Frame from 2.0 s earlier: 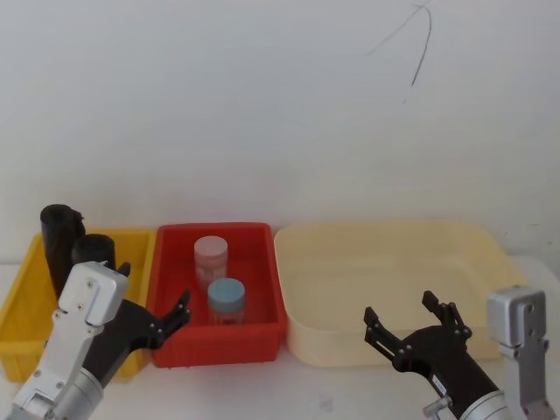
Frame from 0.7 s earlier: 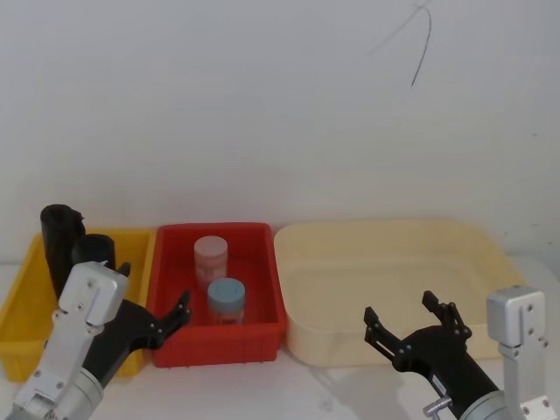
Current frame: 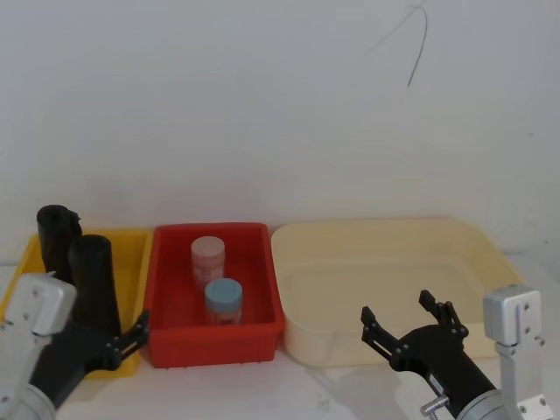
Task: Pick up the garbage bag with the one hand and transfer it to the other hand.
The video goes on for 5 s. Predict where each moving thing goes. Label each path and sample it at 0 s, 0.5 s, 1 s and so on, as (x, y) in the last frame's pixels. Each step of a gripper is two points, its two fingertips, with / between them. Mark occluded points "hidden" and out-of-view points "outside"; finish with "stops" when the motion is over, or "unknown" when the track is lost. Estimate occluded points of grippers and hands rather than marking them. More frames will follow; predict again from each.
black garbage bag roll: (95, 290) (95, 290) (95, 290) (93, 289) (91, 288) (98, 273) (125, 209) (171, 166) (212, 170) (227, 173) (231, 173)
robot's left gripper: (102, 288)/(159, 315) (77, 271)/(135, 294) (66, 253)/(123, 273) (71, 247)/(125, 266) (84, 248)/(122, 262) (97, 240)/(125, 251) (127, 172)/(151, 183) (175, 124)/(197, 134) (218, 131)/(239, 140) (232, 133)/(253, 142) (236, 133)/(257, 143)
robot's right gripper: (371, 308)/(427, 292) (371, 308)/(427, 292) (371, 308)/(427, 292) (371, 308)/(427, 292) (371, 308)/(427, 292) (371, 308)/(427, 292) (371, 308)/(427, 292) (371, 308)/(427, 292) (371, 308)/(426, 291) (339, 284)/(392, 264) (274, 248)/(325, 224)

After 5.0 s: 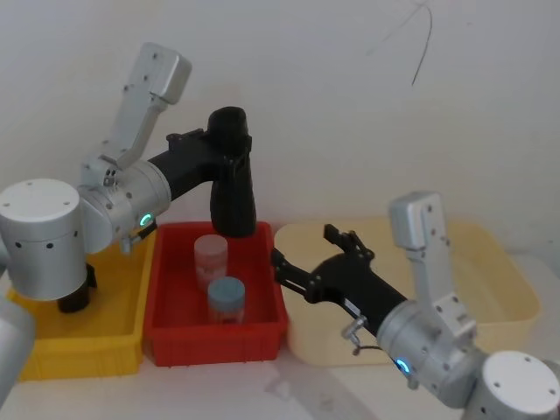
black garbage bag roll: (231, 173) (233, 174) (233, 174) (232, 174) (232, 174) (230, 174) (229, 174) (225, 174) (232, 171) (281, 166) (331, 246)
robot's left gripper: (236, 133)/(257, 143) (237, 134)/(258, 143) (238, 134)/(258, 143) (238, 134)/(258, 143) (238, 134)/(258, 143) (238, 134)/(258, 143) (238, 134)/(258, 143) (238, 134)/(258, 143) (229, 129)/(268, 147) (209, 129)/(260, 152) (162, 136)/(215, 158)
robot's right gripper: (274, 248)/(325, 224) (231, 231)/(283, 203) (202, 225)/(254, 196) (199, 228)/(250, 200) (207, 221)/(258, 195) (206, 207)/(257, 184) (206, 199)/(249, 181) (213, 194)/(240, 183) (219, 190)/(246, 180) (268, 183)/(294, 176) (330, 198)/(359, 193)

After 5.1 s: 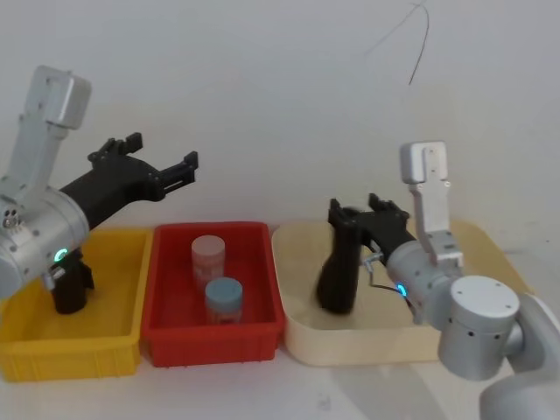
black garbage bag roll: (341, 262) (370, 299) (388, 320) (388, 320) (388, 320) hidden hidden hidden hidden hidden hidden
robot's left gripper: (155, 137)/(208, 159) (136, 140)/(190, 162) (131, 141)/(185, 162) stops
robot's right gripper: (338, 200)/(371, 195) (338, 200)/(389, 192) (306, 197)/(357, 182) (254, 223)/(302, 200) (194, 266)/(242, 241) (162, 279)/(211, 259) (167, 276)/(215, 254) (179, 285)/(225, 259) (194, 287)/(238, 262) (206, 296)/(249, 271) (206, 303)/(249, 278)

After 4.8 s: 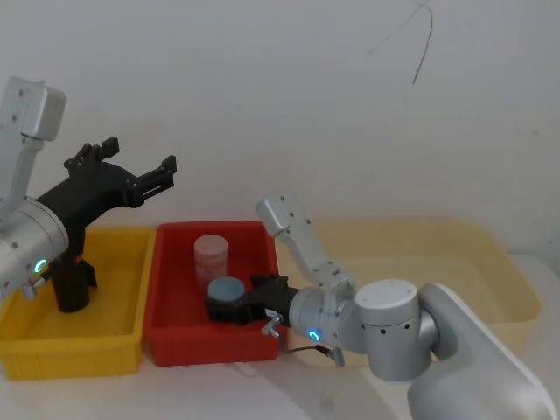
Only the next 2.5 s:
toothpick jar with blue lid: (226, 308) (225, 306) (245, 258) (265, 209) (312, 284) (312, 283)
robot's right gripper: (208, 301)/(251, 276) (206, 298)/(241, 279) (210, 259)/(240, 247) (256, 189)/(288, 181) (302, 176)/(345, 166) (257, 208)/(309, 186)

